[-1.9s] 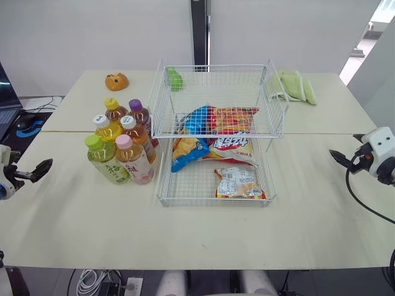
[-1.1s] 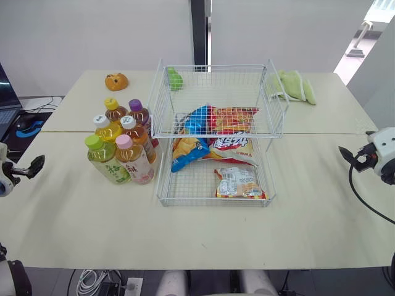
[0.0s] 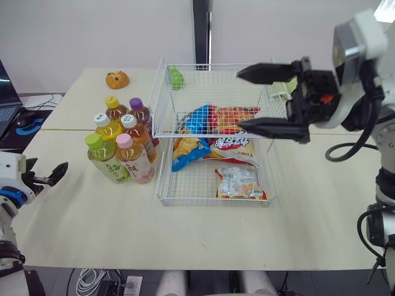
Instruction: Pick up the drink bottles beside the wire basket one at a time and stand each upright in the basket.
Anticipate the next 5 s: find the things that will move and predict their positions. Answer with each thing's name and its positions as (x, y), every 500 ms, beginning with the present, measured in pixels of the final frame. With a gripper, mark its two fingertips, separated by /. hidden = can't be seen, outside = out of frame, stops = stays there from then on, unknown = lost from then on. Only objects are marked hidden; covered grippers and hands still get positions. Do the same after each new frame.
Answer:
green tea bottle with green cap: (109, 161) (109, 161) (109, 161) (109, 161) (109, 161) (109, 161) (109, 161) (109, 161) (108, 160) (85, 151) (57, 139)
left gripper: (38, 158)/(68, 162) (34, 169)/(65, 173) (31, 174)/(64, 177) (20, 182)/(55, 184) (51, 154)/(86, 160) (75, 139)/(96, 143) (88, 136)/(109, 141) (90, 133)/(110, 138) (93, 132)/(108, 136) (68, 117)/(84, 123) (36, 97)/(53, 107)
right gripper: (236, 75)/(237, 124) (230, 120)/(229, 163) (233, 129)/(230, 170) (234, 131)/(233, 171) (230, 128)/(231, 168) (231, 129)/(231, 170) (232, 128)/(232, 168) (233, 130)/(232, 171) (233, 130)/(232, 170) (230, 128)/(230, 169) (226, 126)/(228, 169)

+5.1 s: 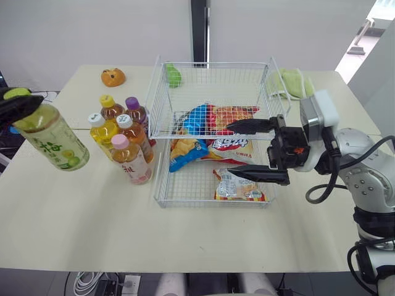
green tea bottle with green cap: (51, 132) (55, 72) (113, 41) (187, 43) (235, 46) (251, 59) (254, 57) (243, 63) stops
left gripper: (26, 88)/(44, 97) (21, 13)/(39, 23) (87, 0)/(103, 0) (182, 0)/(196, 1) (241, 0)/(254, 9) (260, 12)/(273, 25) (264, 10)/(276, 23) (251, 2)/(274, 9) (180, 0)/(208, 1) (108, 54)/(138, 55) (39, 123)/(72, 124)
right gripper: (226, 127)/(227, 170) (226, 120)/(226, 164) (240, 105)/(234, 149) (274, 95)/(256, 132) (305, 102)/(279, 132) (309, 99)/(281, 128) (302, 100)/(275, 128) (298, 97)/(272, 127) (281, 94)/(260, 131) (259, 113)/(247, 152) (238, 136)/(236, 177)

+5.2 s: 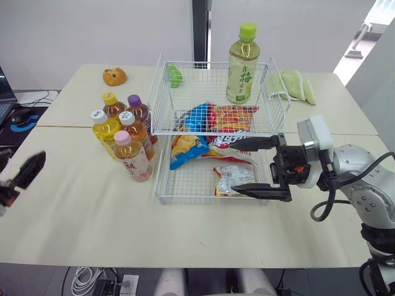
yellow bottle with white cap: (112, 140) (112, 140) (112, 140) (112, 140) (112, 140) (112, 140) (112, 140) (111, 140) (103, 141) (68, 133) (57, 87)
left gripper: (11, 150)/(45, 152) (19, 157)/(53, 158) (27, 165)/(61, 164) (41, 159)/(74, 159) (63, 134)/(93, 137) (81, 112)/(109, 119) (86, 109)/(112, 116) (92, 111)/(111, 117) (85, 114)/(102, 119) (44, 98)/(63, 105) (29, 44)/(47, 49)
right gripper: (229, 146)/(231, 187) (232, 131)/(229, 172) (235, 117)/(227, 156) (236, 109)/(226, 147) (235, 111)/(225, 149) (233, 112)/(223, 151) (233, 111)/(223, 151) (234, 110)/(222, 150) (233, 111)/(222, 150) (228, 112)/(220, 153) (226, 108)/(216, 149)

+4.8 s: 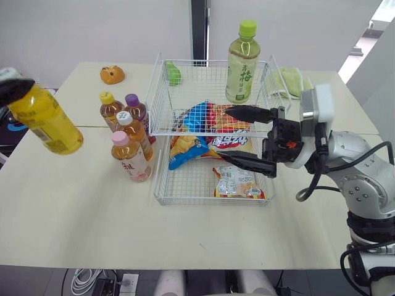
yellow bottle with white cap: (42, 115) (80, 44) (155, 35) (194, 51) (211, 58) (213, 60) stops
left gripper: (17, 73)/(35, 82) (48, 0)/(65, 0) (142, 0)/(157, 0) (192, 8)/(206, 21) (211, 12)/(224, 28) (213, 12)/(229, 29) (189, 6)/(211, 20) (128, 28)/(157, 28) (70, 98)/(101, 99) (39, 154)/(72, 154) (45, 149)/(78, 148)
right gripper: (224, 110)/(217, 152) (228, 104)/(215, 145) (245, 103)/(226, 139) (262, 97)/(237, 130) (269, 96)/(241, 128) (270, 96)/(242, 128) (264, 99)/(238, 131) (250, 103)/(230, 138) (228, 110)/(217, 148) (213, 115)/(209, 157) (213, 116)/(209, 157)

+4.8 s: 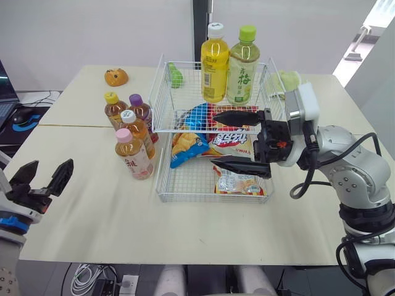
iced tea bottle with yellow cap: (120, 121) (120, 121) (120, 121) (120, 121) (120, 121) (118, 120) (101, 119) (70, 106) (75, 53) (138, 34) (169, 43)
left gripper: (38, 160)/(72, 159) (54, 131)/(86, 131) (78, 110)/(106, 115) (91, 98)/(118, 104) (95, 95)/(120, 100) (97, 94)/(117, 98) (82, 91)/(99, 95) (46, 69)/(64, 78) (51, 4)/(69, 14) (122, 0)/(139, 0) (159, 1)/(175, 11)
right gripper: (212, 118)/(210, 160) (214, 112)/(209, 152) (220, 103)/(209, 141) (224, 99)/(211, 137) (225, 100)/(212, 138) (225, 100)/(211, 138) (224, 100)/(210, 139) (223, 99)/(208, 138) (224, 92)/(209, 129) (237, 87)/(216, 122) (246, 87)/(221, 120)

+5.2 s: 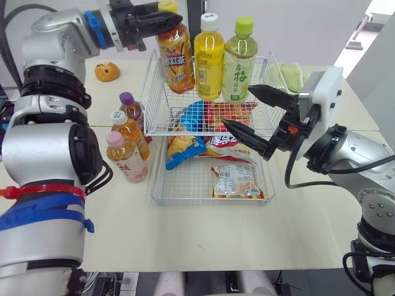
iced tea bottle with yellow cap: (176, 51) (180, 56) (182, 58) stops
left gripper: (167, 2)/(183, 18) (174, 10)/(189, 25) (177, 13)/(192, 28) (176, 14)/(192, 30) (157, 8)/(179, 21) (85, 20)/(113, 27) (17, 85)/(49, 90) (18, 172)/(52, 169) (60, 163)/(95, 171) (94, 138)/(126, 146) (106, 131)/(135, 140)
right gripper: (248, 88)/(222, 120) (248, 89)/(223, 120) (251, 83)/(225, 114) (254, 73)/(226, 105) (252, 73)/(224, 106) (241, 82)/(222, 120) (228, 101)/(221, 144) (223, 114)/(222, 159) (221, 116)/(222, 162) (221, 114)/(220, 160) (220, 112)/(218, 157)

